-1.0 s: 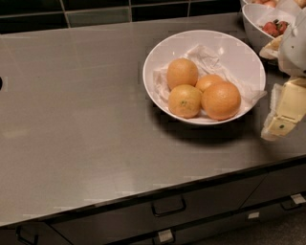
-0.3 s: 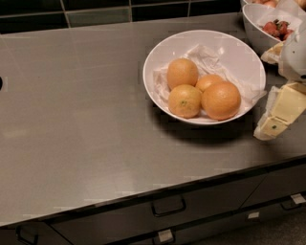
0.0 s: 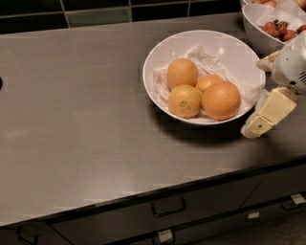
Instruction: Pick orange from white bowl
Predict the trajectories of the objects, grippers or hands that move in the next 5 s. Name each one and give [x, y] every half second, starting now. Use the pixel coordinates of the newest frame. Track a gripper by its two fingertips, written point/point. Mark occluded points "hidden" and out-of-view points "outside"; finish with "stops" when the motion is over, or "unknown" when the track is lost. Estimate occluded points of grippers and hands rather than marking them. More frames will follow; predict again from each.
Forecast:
robot gripper: [245, 134]/[258, 65] [243, 130]/[256, 66] [235, 123]/[250, 69] [229, 117]/[244, 72] [225, 114]/[243, 74] [225, 112]/[247, 73] [222, 110]/[245, 74] [217, 110]/[240, 75] [213, 110]/[234, 78] [208, 112]/[226, 82] [205, 113]/[222, 84]

